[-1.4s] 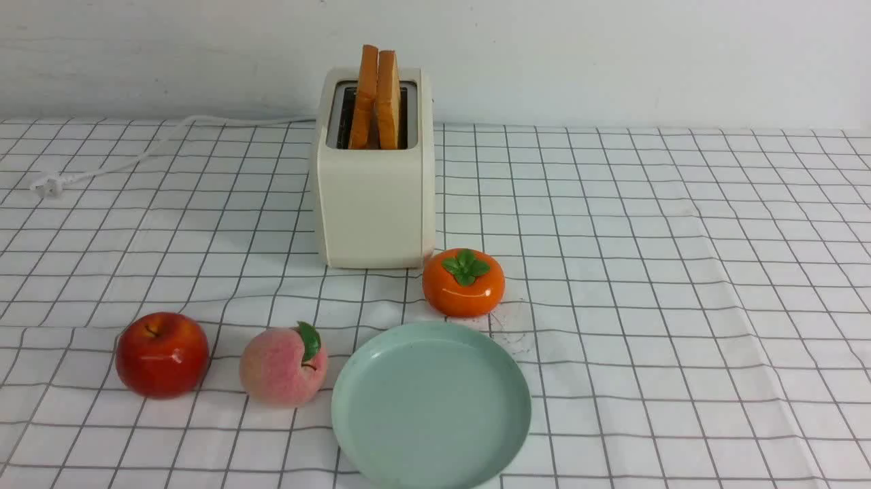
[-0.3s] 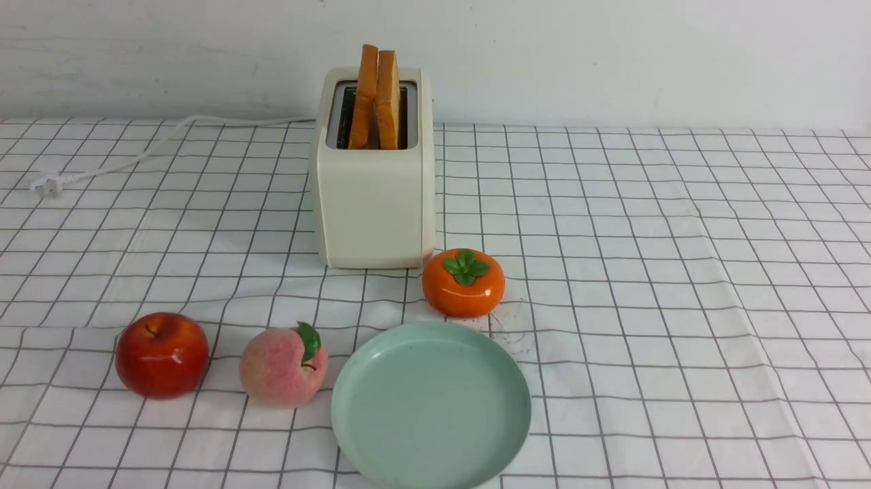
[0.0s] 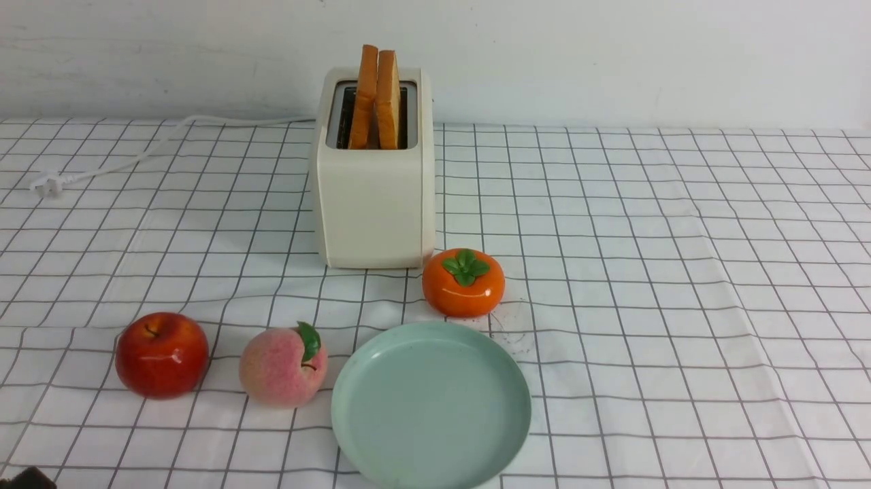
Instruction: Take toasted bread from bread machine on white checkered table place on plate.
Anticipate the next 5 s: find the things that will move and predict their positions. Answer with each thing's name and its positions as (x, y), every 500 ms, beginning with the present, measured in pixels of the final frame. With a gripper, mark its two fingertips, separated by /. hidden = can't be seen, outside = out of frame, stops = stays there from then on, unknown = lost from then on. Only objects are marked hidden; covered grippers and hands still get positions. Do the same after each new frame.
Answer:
toasted bread slice: (363, 111) (363, 111) (363, 111) (363, 111) (363, 111) (363, 111) (360, 110) (342, 87) (300, 53) (437, 316) (444, 384)
robot's left gripper: outside outside outside (295, 145)/(295, 145) (336, 153)/(373, 159) (335, 109)/(370, 116) (354, 86)/(387, 95) (368, 75)/(378, 78) outside (409, 256)/(420, 254) (422, 328)/(432, 325)

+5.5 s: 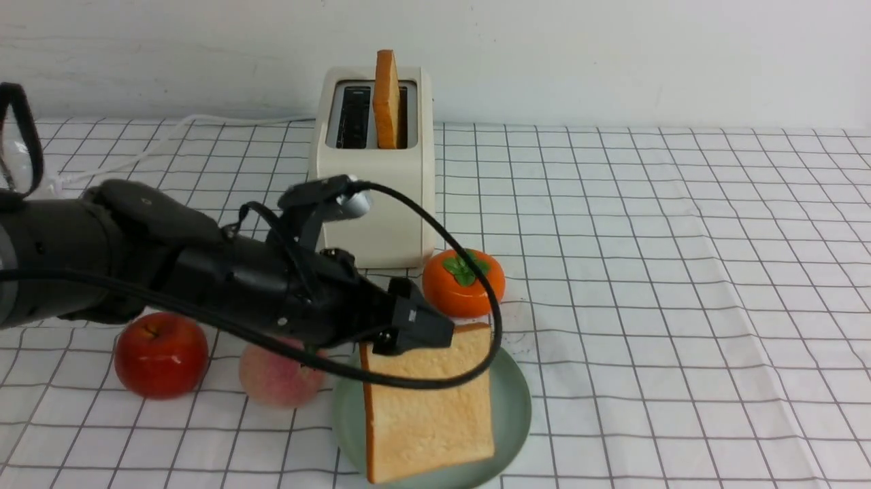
toasted bread slice: (388, 114) (388, 114) (388, 114) (388, 114) (391, 113) (389, 94) (485, 57) (392, 384) (403, 383) (434, 410) (434, 410)
robot's left gripper: (397, 337)/(447, 340) (319, 94)/(353, 103) (179, 206)/(179, 206) (111, 242)/(111, 242) (114, 251)/(114, 251) (116, 259)/(116, 259) (118, 295)/(118, 295) (119, 315)/(119, 315) (120, 326)/(120, 326) (115, 325)/(115, 325) (22, 474)/(22, 474)
robot's right gripper: outside (870, 189)/outside (541, 134)/(544, 133) (369, 91)/(422, 84) (368, 104)/(408, 98) (380, 77)/(391, 75) outside (408, 320)/(418, 319) (423, 329)/(434, 331) (493, 304)/(544, 299) outside

